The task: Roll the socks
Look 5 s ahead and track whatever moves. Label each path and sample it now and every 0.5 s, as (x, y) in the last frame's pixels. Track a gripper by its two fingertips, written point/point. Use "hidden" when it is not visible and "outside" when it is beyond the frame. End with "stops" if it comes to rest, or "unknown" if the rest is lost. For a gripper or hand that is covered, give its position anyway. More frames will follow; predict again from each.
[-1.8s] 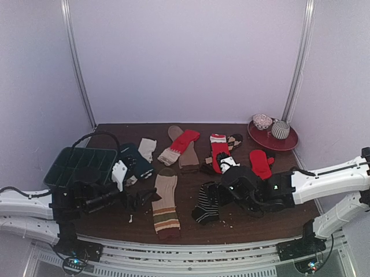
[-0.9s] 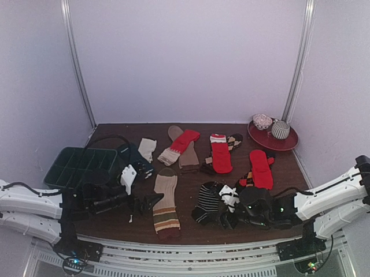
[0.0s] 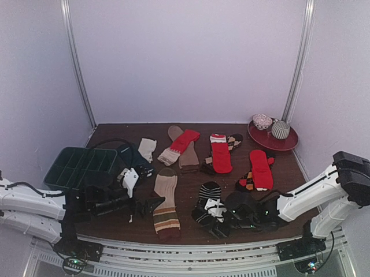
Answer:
black socks with white stripes: (207, 204) (207, 204) (209, 205) (210, 206) (211, 207) (213, 207) (213, 207) (214, 208) stops
left gripper: (165, 197)/(165, 200) (165, 198)/(164, 200) (176, 208)/(175, 211) (188, 218)/(186, 221) (198, 219)/(197, 226) (207, 217)/(207, 229) (207, 218)/(205, 232) (208, 219)/(207, 234) (210, 221)/(208, 235) (211, 223)/(210, 231) (212, 224)/(210, 227)
right gripper: (203, 224)/(216, 237) (202, 223)/(215, 235) (204, 221)/(213, 230) (206, 220)/(211, 224) (208, 220)/(211, 223) (209, 220)/(212, 223) (210, 221)/(213, 224) (211, 222)/(214, 225) (212, 222)/(215, 225) (213, 222)/(216, 225) (215, 213)/(221, 220)

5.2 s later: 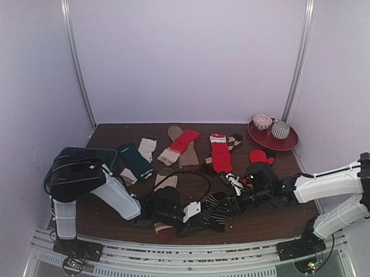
left gripper: (212, 223)/(210, 227) (212, 222)/(210, 226) (210, 222)/(209, 225) (207, 215)/(206, 226) (205, 211)/(205, 228) (206, 214)/(206, 229) (207, 216)/(207, 231) (205, 218)/(204, 233) (210, 220)/(209, 228) (212, 220)/(210, 223) (211, 220)/(209, 223)
right gripper: (216, 208)/(224, 217) (215, 225)/(230, 236) (213, 227)/(227, 240) (213, 224)/(221, 231) (214, 222)/(217, 225) (214, 222)/(218, 225) (214, 222)/(218, 226) (214, 222)/(218, 226) (215, 222)/(219, 226) (215, 222)/(219, 225) (219, 214)/(225, 222)

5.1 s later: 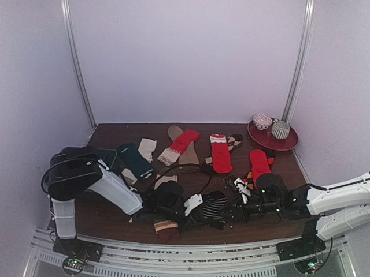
left gripper: (210, 220)/(209, 223) (208, 220)/(207, 223) (207, 219)/(206, 223) (202, 219)/(202, 224) (196, 217)/(197, 227) (205, 216)/(206, 227) (209, 220)/(208, 224) (209, 220)/(208, 223) (207, 219)/(206, 223) (206, 219)/(205, 223) (203, 219)/(202, 223)
right gripper: (220, 212)/(227, 221) (216, 225)/(230, 237) (210, 228)/(224, 241) (210, 225)/(220, 235) (212, 221)/(215, 224) (214, 222)/(217, 226) (214, 222)/(218, 226) (217, 224)/(225, 231) (219, 228)/(234, 241) (210, 228)/(224, 241) (208, 225)/(221, 238)

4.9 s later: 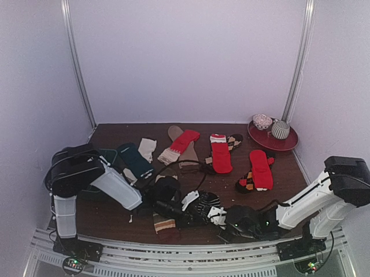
left gripper: (205, 219)/(204, 223) (193, 220)/(192, 226) (202, 216)/(201, 230) (205, 216)/(204, 231) (206, 220)/(205, 225) (206, 220)/(205, 223) (205, 219)/(204, 223) (204, 219)/(203, 223) (202, 218)/(202, 224) (197, 213)/(200, 227) (198, 216)/(200, 229)
right gripper: (208, 226)/(223, 241) (209, 221)/(213, 224) (212, 221)/(215, 224) (212, 221)/(216, 224) (213, 222)/(217, 226) (217, 220)/(223, 226) (216, 226)/(230, 237) (212, 228)/(228, 241) (209, 226)/(222, 239) (207, 223)/(213, 229) (207, 222)/(211, 226)

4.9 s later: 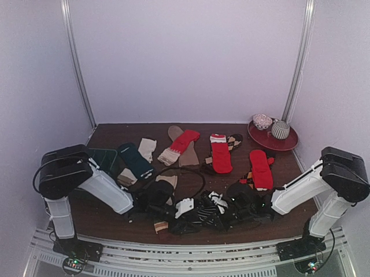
left gripper: (198, 215)/(199, 230) (200, 218)/(201, 226) (201, 220)/(200, 224) (201, 220)/(200, 224) (200, 220)/(199, 224) (193, 217)/(191, 221) (191, 212)/(194, 223) (195, 212)/(198, 226) (199, 217)/(198, 225) (200, 218)/(199, 222) (202, 217)/(201, 221)
right gripper: (207, 222)/(211, 226) (208, 222)/(212, 227) (213, 221)/(225, 230) (210, 223)/(225, 235) (207, 224)/(221, 235) (203, 221)/(209, 226) (203, 219)/(207, 223) (205, 219)/(208, 223) (206, 219)/(209, 223) (209, 220)/(214, 224) (211, 221)/(223, 230)

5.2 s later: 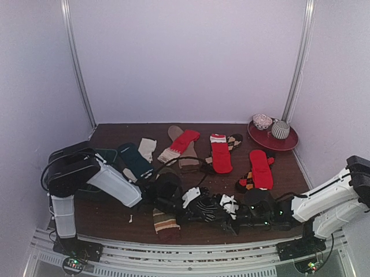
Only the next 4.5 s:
left gripper: (203, 217)/(202, 220) (203, 217)/(202, 220) (202, 217)/(201, 221) (196, 218)/(195, 223) (199, 215)/(197, 220) (199, 213)/(200, 221) (201, 214)/(200, 218) stops
right gripper: (212, 222)/(226, 232) (209, 220)/(223, 233) (207, 220)/(219, 232) (210, 219)/(214, 224) (208, 219)/(211, 223) (208, 219)/(211, 222) (208, 218)/(213, 222) (213, 214)/(222, 225) (213, 216)/(223, 231) (209, 216)/(220, 230)

